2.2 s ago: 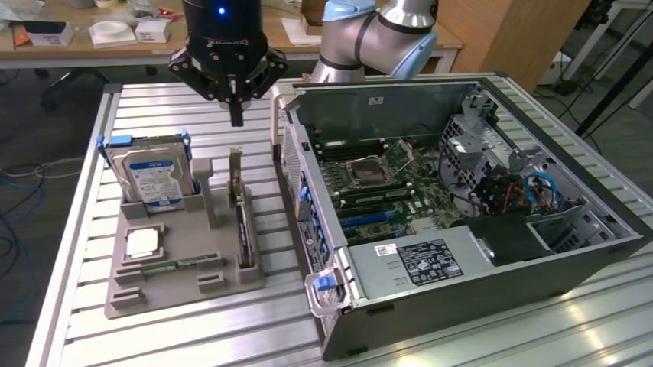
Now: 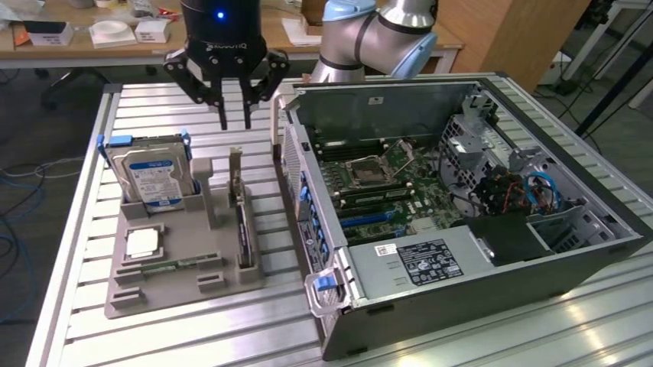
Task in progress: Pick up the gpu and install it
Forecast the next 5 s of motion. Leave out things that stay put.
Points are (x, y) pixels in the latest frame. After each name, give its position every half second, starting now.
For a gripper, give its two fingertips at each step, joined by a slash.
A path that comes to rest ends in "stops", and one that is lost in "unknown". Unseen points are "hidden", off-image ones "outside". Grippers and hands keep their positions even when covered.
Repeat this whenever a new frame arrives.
gripper: (244, 126)/(227, 127) (250, 125)/(221, 127) (250, 126)/(221, 127) (251, 129)/(221, 130) (251, 131)/(221, 132) (252, 133)/(222, 134) (252, 134)/(222, 135) (252, 134)/(222, 135) (252, 135)/(222, 137) stops

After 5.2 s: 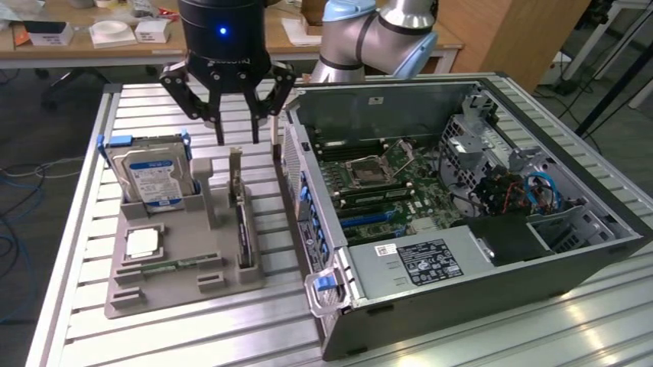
gripper: (253, 141)/(223, 142) (254, 142)/(223, 144) (254, 144)/(223, 145) (254, 146)/(223, 148) (255, 148)/(223, 150) (255, 150)/(224, 152) (255, 153)/(224, 155) (256, 155)/(224, 157) (256, 156)/(224, 158) (256, 158)/(225, 160) (256, 162)/(225, 164)

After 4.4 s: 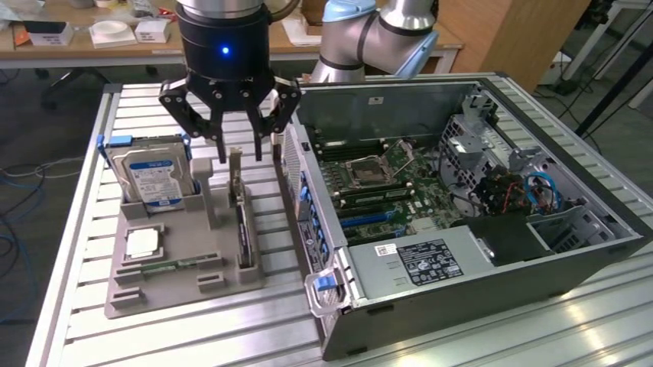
gripper: (256, 158)/(225, 160) (256, 161)/(225, 163) (257, 164)/(225, 166) (257, 168)/(226, 170) (257, 171)/(226, 174) (257, 175)/(227, 177) (257, 178)/(227, 180) (257, 181)/(227, 183) (257, 183)/(227, 185) stops

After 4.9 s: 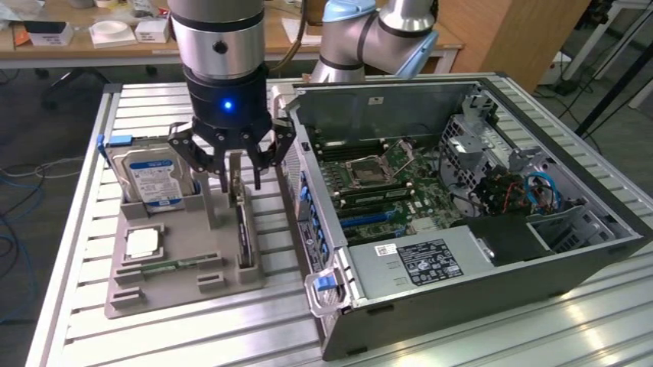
gripper: (255, 187)/(226, 189) (255, 188)/(226, 190) (255, 189)/(227, 191) (255, 189)/(227, 192) (255, 193)/(227, 195) (256, 197)/(228, 199) (256, 201)/(228, 203) (256, 205)/(229, 207) (256, 209)/(229, 212) (256, 214)/(229, 216) (255, 217)/(229, 219)

